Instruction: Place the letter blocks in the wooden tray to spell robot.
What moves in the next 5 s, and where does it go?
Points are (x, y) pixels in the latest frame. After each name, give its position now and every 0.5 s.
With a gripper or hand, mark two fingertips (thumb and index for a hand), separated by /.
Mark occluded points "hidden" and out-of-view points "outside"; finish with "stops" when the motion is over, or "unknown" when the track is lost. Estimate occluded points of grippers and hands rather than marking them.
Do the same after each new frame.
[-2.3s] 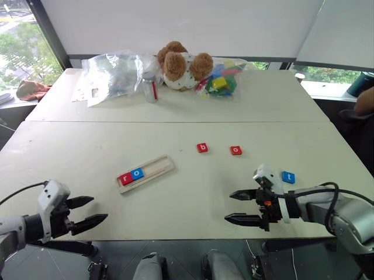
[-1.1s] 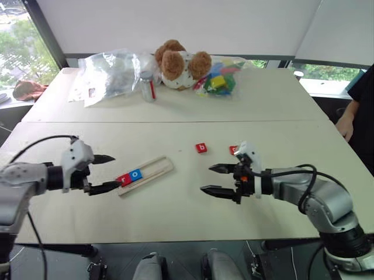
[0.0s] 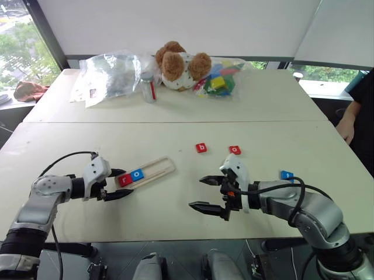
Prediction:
wooden tray: (146, 174) (157, 174) (188, 176) stops
red letter r block: (126, 180) (136, 177) (169, 173) stops
blue letter o block: (137, 174) (148, 173) (181, 173) stops
red letter b block: (202, 148) (202, 148) (202, 148) (202, 148) (216, 144) (230, 140) (245, 146) (250, 159) (255, 172) (257, 180) (256, 181)
left gripper: (126, 171)/(134, 190) (138, 168)/(143, 188) (172, 165)/(172, 185) (168, 164)/(168, 187) (165, 163)/(167, 186) (162, 161)/(165, 186) (165, 158)/(169, 185) (170, 162)/(172, 190) (176, 167)/(176, 195) (178, 169)/(177, 198) (172, 167)/(174, 195)
right gripper: (199, 180)/(189, 204) (216, 166)/(202, 184) (258, 150)/(236, 157) (243, 134)/(220, 141) (244, 134)/(225, 140) (246, 134)/(231, 139) (251, 145)/(238, 148) (255, 152)/(243, 162) (259, 160)/(248, 176) (261, 169)/(253, 190) (255, 173)/(251, 187)

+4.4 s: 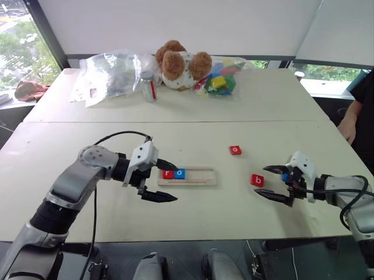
red letter b block: (258, 180) (256, 181) (242, 179) (220, 177) (197, 174) (189, 173) stops
red letter o block: (236, 150) (236, 150) (236, 150) (236, 150) (236, 150) (236, 150) (236, 150) (236, 150) (236, 150) (235, 150) (241, 158)
left gripper: (179, 170)/(178, 199) (173, 168)/(174, 196) (166, 165)/(169, 192) (157, 163)/(162, 189) (148, 161)/(155, 186) (149, 159)/(156, 183) (152, 160)/(158, 184) (164, 156)/(171, 181) (176, 154)/(184, 179) (179, 157)/(186, 182) (184, 158)/(191, 184)
right gripper: (262, 168)/(254, 190) (256, 173)/(252, 187) (240, 173)/(237, 185) (217, 170)/(215, 182) (194, 167)/(192, 180) (185, 167)/(184, 179) (183, 163)/(181, 181) (218, 144)/(207, 158) (249, 134)/(230, 140) (240, 146)/(225, 151) (247, 157)/(234, 159)
human hand: (350, 145)/(346, 143) (350, 145)/(346, 143) (351, 145)/(346, 143) (351, 145)/(346, 143) (351, 145)/(346, 143) (350, 144)/(346, 143) (351, 144)/(346, 143) (351, 144)/(346, 143) (349, 143)/(344, 141) (346, 138)/(342, 137) (342, 135)/(339, 133)

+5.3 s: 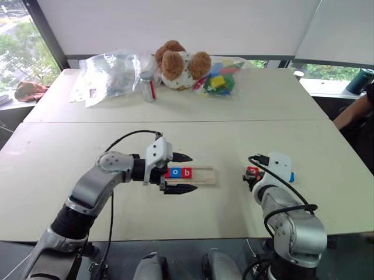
red letter o block: (252, 171) (254, 176) (255, 177) (255, 177) (240, 173) (203, 167) (201, 171) (197, 172) (197, 173) (197, 173) (197, 170)
left gripper: (193, 160)/(198, 187) (192, 160)/(196, 187) (177, 163)/(180, 191) (174, 163)/(178, 190) (160, 162)/(165, 186) (149, 161)/(155, 185) (152, 161)/(158, 186) (153, 160)/(160, 184) (154, 159)/(162, 184) (156, 159)/(163, 183) (158, 159)/(165, 183)
right gripper: (259, 171)/(246, 174) (264, 169)/(243, 172) (254, 147)/(243, 168) (255, 164)/(251, 187) (239, 167)/(237, 179) (201, 162)/(200, 174) (198, 165)/(198, 178) (195, 165)/(195, 179) (195, 162)/(195, 179) (195, 158)/(195, 179) (196, 153)/(195, 174)

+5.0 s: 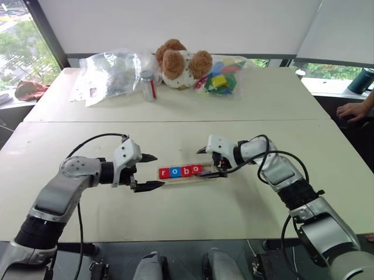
blue letter t block: hidden (288, 177) (288, 177) (288, 175) (280, 170) (250, 171) (242, 171) (242, 171) (242, 171) (229, 170) (212, 168)
left gripper: (158, 159)/(165, 183) (167, 156)/(174, 181) (201, 167)/(205, 197) (196, 167)/(200, 195) (188, 164)/(192, 191) (176, 161)/(180, 186) (174, 159)/(178, 184) (162, 157)/(164, 185) (155, 157)/(160, 184) (157, 158)/(161, 185) (158, 160)/(162, 185)
right gripper: (196, 153)/(195, 174) (216, 138)/(212, 160) (294, 170)/(272, 174) (294, 171)/(277, 175) (287, 168)/(273, 171) (256, 170)/(244, 173) (251, 163)/(230, 167) (249, 149)/(243, 170) (238, 162)/(237, 180) (224, 163)/(224, 176) (208, 162)/(209, 174)

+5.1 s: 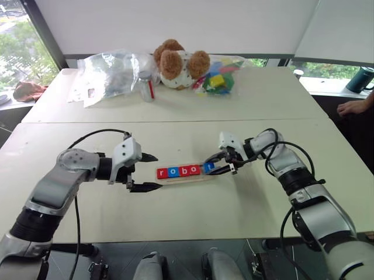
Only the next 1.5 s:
left gripper: (158, 160)/(162, 185) (158, 160)/(164, 185) (160, 156)/(166, 181) (161, 154)/(167, 179)
right gripper: (205, 162)/(206, 174) (200, 163)/(202, 174) (198, 155)/(201, 177) (201, 151)/(204, 174)
human hand: (346, 114)/(340, 116) (331, 120)/(326, 116) outside outside

